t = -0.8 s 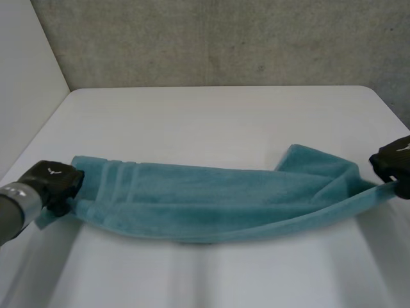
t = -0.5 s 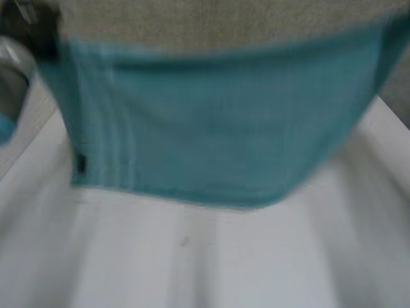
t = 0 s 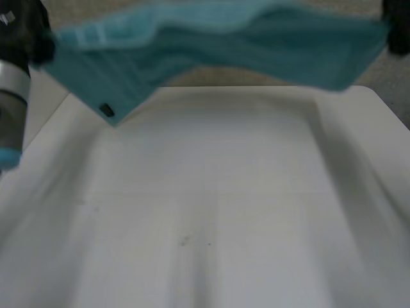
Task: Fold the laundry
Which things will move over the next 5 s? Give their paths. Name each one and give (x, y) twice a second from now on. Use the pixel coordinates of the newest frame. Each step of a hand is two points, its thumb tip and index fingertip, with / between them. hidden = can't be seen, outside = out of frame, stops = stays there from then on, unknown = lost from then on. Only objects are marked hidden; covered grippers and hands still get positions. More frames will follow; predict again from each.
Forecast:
teal towel: (208, 50) (208, 142) (225, 188) (232, 170) (231, 167) (230, 165) (229, 163) (229, 163) (226, 169) (224, 173) (223, 174)
left robot hand: (44, 59)/(53, 46) (84, 181)/(91, 166) (69, 222)/(78, 204) (96, 160)/(103, 142) (98, 166)/(107, 134) (99, 173)/(110, 125) (101, 181)/(113, 124) (105, 190)/(115, 133) (103, 189)/(112, 132) (108, 190)/(119, 132) (134, 191)/(149, 132)
right robot hand: (396, 50)/(387, 27) (367, 160)/(357, 145) (409, 217)/(406, 201) (377, 161)/(367, 144) (375, 166)/(365, 140) (373, 171)/(363, 136) (370, 181)/(362, 150) (379, 182)/(375, 169) (272, 150)/(259, 135) (222, 142)/(201, 110) (280, 186)/(268, 151)

